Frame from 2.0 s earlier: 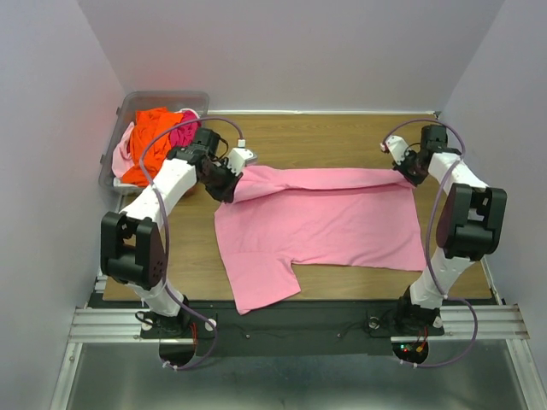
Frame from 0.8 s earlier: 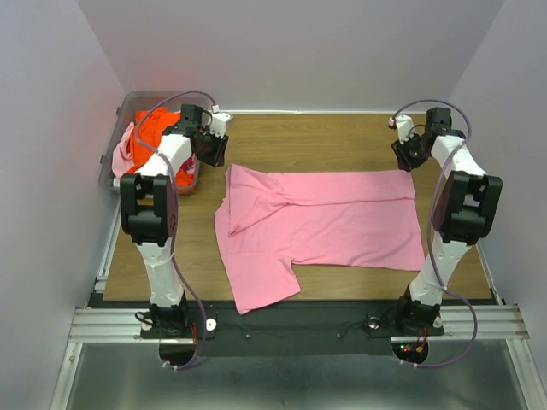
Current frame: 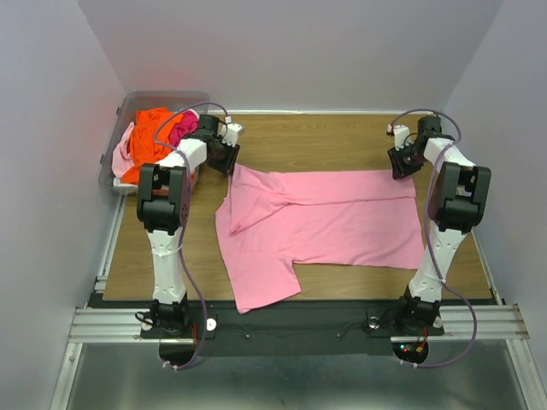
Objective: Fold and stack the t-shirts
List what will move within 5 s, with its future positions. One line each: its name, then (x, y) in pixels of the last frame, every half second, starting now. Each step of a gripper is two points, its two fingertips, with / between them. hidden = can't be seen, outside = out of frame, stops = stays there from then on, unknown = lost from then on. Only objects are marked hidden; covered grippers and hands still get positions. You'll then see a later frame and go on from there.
robot's left gripper: (227, 170)/(233, 173) (218, 169)/(218, 169) (216, 157)/(224, 161) (256, 174)/(264, 182) (264, 188)/(273, 197) (279, 199)/(279, 199) (251, 204)/(257, 213) (234, 219)/(241, 225) (233, 225)/(240, 229) stops
robot's right gripper: (396, 178)/(401, 175) (401, 176)/(407, 173) (397, 174)/(405, 171) (398, 169)/(406, 166) (397, 172)/(405, 169) (391, 170)/(399, 167) (340, 174)/(346, 168) (301, 204)/(304, 201) (293, 217)/(299, 214) (288, 222)/(293, 220) (291, 223)/(291, 223)

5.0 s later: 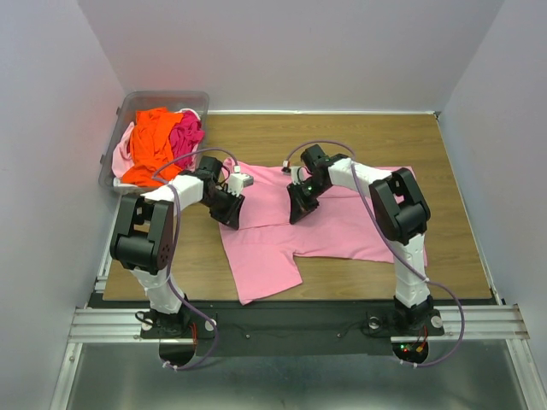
pink t-shirt: (312, 221) (312, 221) (312, 221) (312, 221) (312, 221) (312, 214) (311, 202) stops
robot's left gripper: (235, 225)/(238, 228) (237, 223)/(237, 223) (236, 223)/(236, 223) (239, 227)/(239, 227) (229, 169)/(235, 173) (236, 171)/(238, 172) (232, 153)/(237, 154) (226, 148)/(234, 152) (240, 210)/(244, 214) (242, 225)/(246, 235) (248, 245)/(250, 256)
robot's right gripper: (291, 223)/(291, 223) (289, 220)/(289, 220) (289, 216)/(289, 216) (292, 221)/(292, 221) (319, 184)/(326, 182) (367, 175)/(373, 174) (365, 159)/(374, 157) (379, 162)/(396, 154) (386, 218)/(397, 212) (397, 222)/(408, 213) (403, 240)/(412, 230)

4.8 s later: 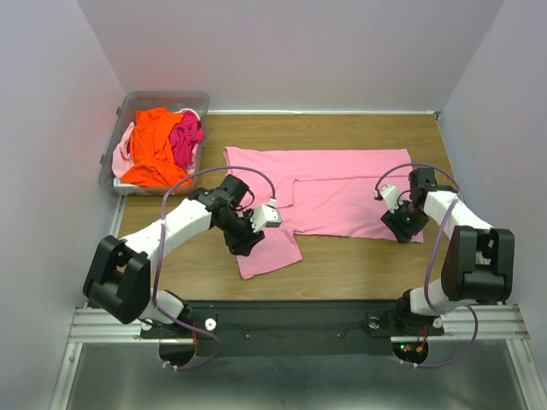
pink t-shirt: (311, 202) (311, 202) (312, 201) (312, 200) (317, 196) (322, 189) (323, 184) (324, 179) (325, 176) stops
robot's left gripper: (246, 244)/(249, 255) (249, 250)/(250, 261) (254, 263)/(254, 274) (253, 269)/(253, 269) (250, 254)/(250, 254) (249, 194)/(249, 194) (248, 169)/(248, 169) (251, 153)/(251, 153) (249, 154)/(249, 154) (245, 145)/(249, 152) (231, 167)/(241, 174)
robot's right gripper: (400, 241)/(409, 231) (406, 244)/(413, 234) (414, 237)/(414, 237) (414, 236)/(414, 236) (422, 226)/(422, 226) (423, 203)/(423, 203) (419, 182)/(419, 182) (417, 178)/(417, 178) (415, 170)/(415, 170) (411, 167)/(419, 160) (413, 175)/(431, 167)

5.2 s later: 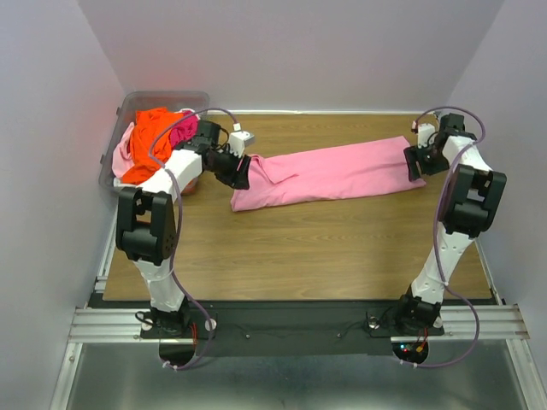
pink t-shirt: (327, 174) (328, 177) (330, 183) (330, 185) (329, 192) (327, 200) stops
robot's left gripper: (239, 181)/(249, 187) (240, 212)/(240, 212) (227, 217)/(233, 221) (238, 199)/(246, 203) (234, 220)/(234, 220) (231, 191)/(236, 195) (271, 189)/(275, 192) (274, 203)/(281, 206) (271, 208)/(280, 212) (269, 209)/(278, 212) (276, 199)/(277, 200)
robot's right gripper: (411, 179)/(429, 174) (416, 184)/(419, 184) (420, 208)/(423, 207) (420, 207)/(424, 206) (421, 213)/(425, 211) (411, 184)/(426, 176) (349, 181)/(354, 178) (338, 204)/(343, 202) (338, 208)/(344, 206) (331, 206)/(336, 204) (323, 218)/(327, 216)

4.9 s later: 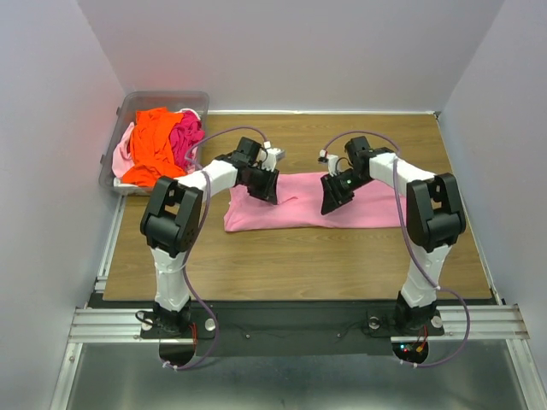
robot's left gripper: (274, 201)/(277, 202) (279, 194)/(279, 194) (271, 188)/(279, 193) (267, 201)/(275, 206) (274, 203)/(274, 203) (284, 161)/(291, 165) (251, 150)/(260, 154) (243, 152)/(251, 156) (246, 163)/(254, 166) (250, 169)/(253, 170) (253, 166)/(253, 166)
robot's right gripper: (322, 213)/(326, 211) (323, 221)/(327, 219) (323, 220)/(326, 219) (323, 220)/(327, 219) (322, 220)/(327, 219) (321, 220)/(327, 218) (315, 181)/(322, 177) (304, 174)/(311, 172) (296, 175)/(303, 174) (294, 176)/(299, 175) (296, 175)/(296, 175)

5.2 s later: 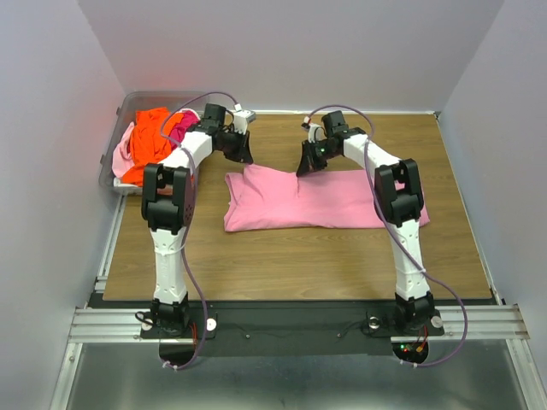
robot's left gripper: (252, 162)/(252, 162) (248, 165)/(248, 165) (248, 166)/(248, 166) (248, 163)/(248, 163) (248, 165)/(248, 165) (245, 167)/(245, 167) (240, 186)/(240, 186) (236, 191)/(238, 196) (246, 180)/(250, 184) (242, 181)/(246, 184) (241, 179)/(245, 182)
robot's right gripper: (296, 175)/(296, 175) (296, 172)/(299, 172) (290, 175)/(295, 174) (290, 175)/(290, 175) (291, 173)/(291, 173) (295, 179)/(295, 179) (296, 188)/(296, 187) (302, 194)/(305, 192) (288, 172)/(294, 169) (275, 186)/(281, 183) (274, 191)/(280, 188)

